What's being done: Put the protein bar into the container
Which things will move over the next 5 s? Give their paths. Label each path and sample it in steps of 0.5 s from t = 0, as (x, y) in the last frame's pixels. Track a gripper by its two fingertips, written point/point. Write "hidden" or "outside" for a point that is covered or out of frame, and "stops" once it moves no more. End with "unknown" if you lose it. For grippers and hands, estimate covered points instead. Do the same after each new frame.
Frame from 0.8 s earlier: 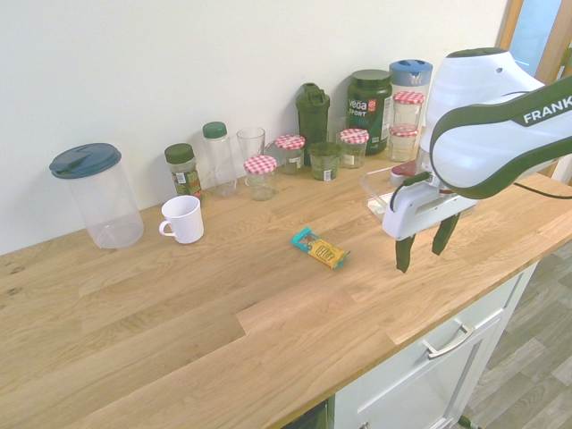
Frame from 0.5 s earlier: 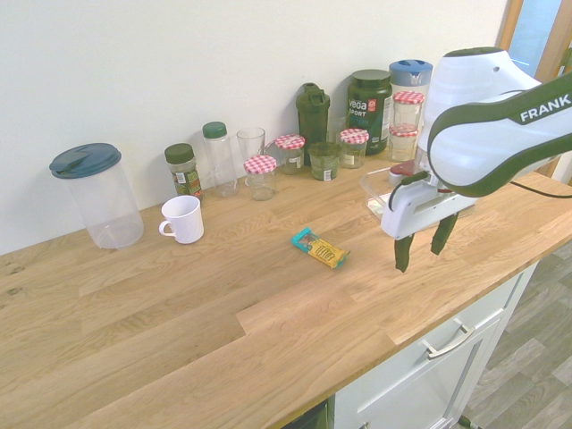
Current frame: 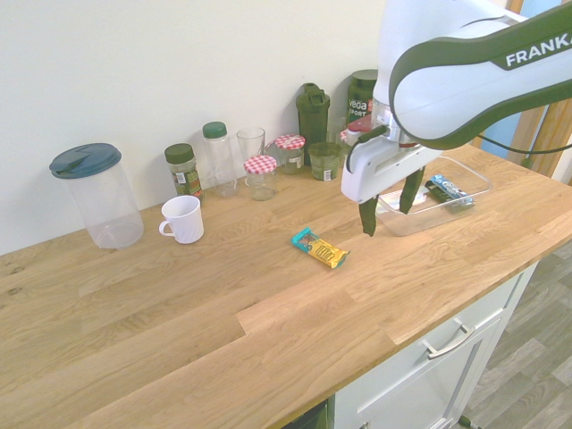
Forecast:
yellow and teal protein bar: (320, 248) (320, 248) (320, 248) (320, 248) (320, 248) (319, 248) (320, 247) (329, 232) (375, 186) (408, 178) (417, 183)
robot gripper: (370, 235)/(404, 213) (334, 234)/(365, 212) (316, 238)/(344, 214) (305, 246)/(331, 224) (305, 259)/(330, 237) (308, 260)/(327, 241) (311, 256)/(325, 241) (320, 239)/(332, 228) (365, 192)/(379, 180) (400, 183)/(413, 174) (409, 188)/(421, 179)

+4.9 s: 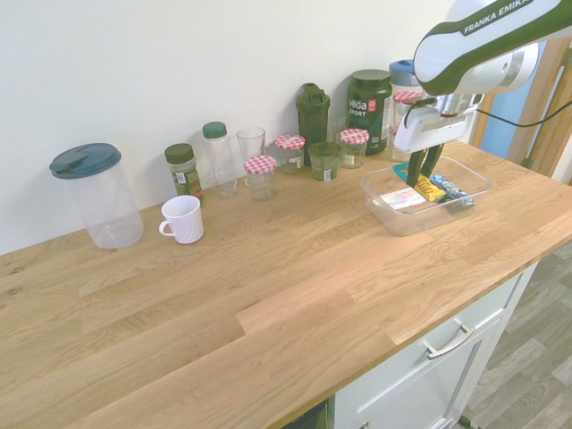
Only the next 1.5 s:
yellow and teal protein bar: (419, 181) (411, 188) (403, 195) (396, 201)
robot gripper: (411, 186)/(424, 177) (403, 193)/(415, 184) (395, 200)/(406, 191) (389, 206)/(399, 197)

